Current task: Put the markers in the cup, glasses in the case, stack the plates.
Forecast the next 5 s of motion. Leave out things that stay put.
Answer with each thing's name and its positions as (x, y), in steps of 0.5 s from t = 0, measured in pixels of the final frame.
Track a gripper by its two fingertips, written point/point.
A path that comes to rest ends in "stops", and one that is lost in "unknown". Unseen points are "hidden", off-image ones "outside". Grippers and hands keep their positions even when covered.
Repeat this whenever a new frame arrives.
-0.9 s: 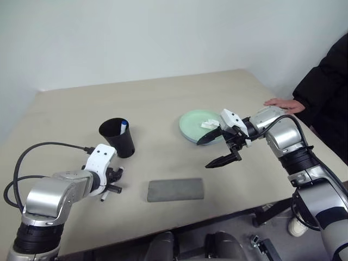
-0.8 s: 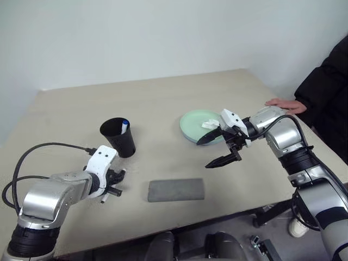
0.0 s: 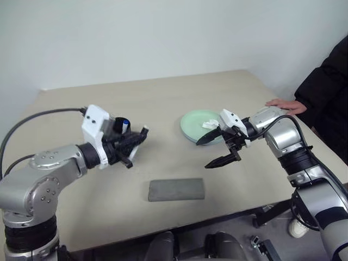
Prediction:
white marker with black cap: (137, 146) (122, 94) (90, 77) (88, 80) (97, 85) (109, 93) (113, 106) (114, 113) (116, 119) hidden hidden
left gripper: (140, 134)/(145, 136) (121, 80)/(127, 82) (85, 63)/(91, 64) (83, 66)/(89, 66) (92, 72)/(98, 72) (105, 82)/(111, 82) (109, 96)/(115, 96) (111, 102)/(116, 103) (112, 109)/(118, 110) (105, 107)/(121, 107) (97, 106)/(119, 109)
right gripper: (196, 144)/(204, 167) (195, 145)/(203, 167) (195, 141)/(203, 164) (192, 121)/(201, 146) (191, 117)/(200, 142) (190, 118)/(200, 144) (190, 120)/(199, 145) stops

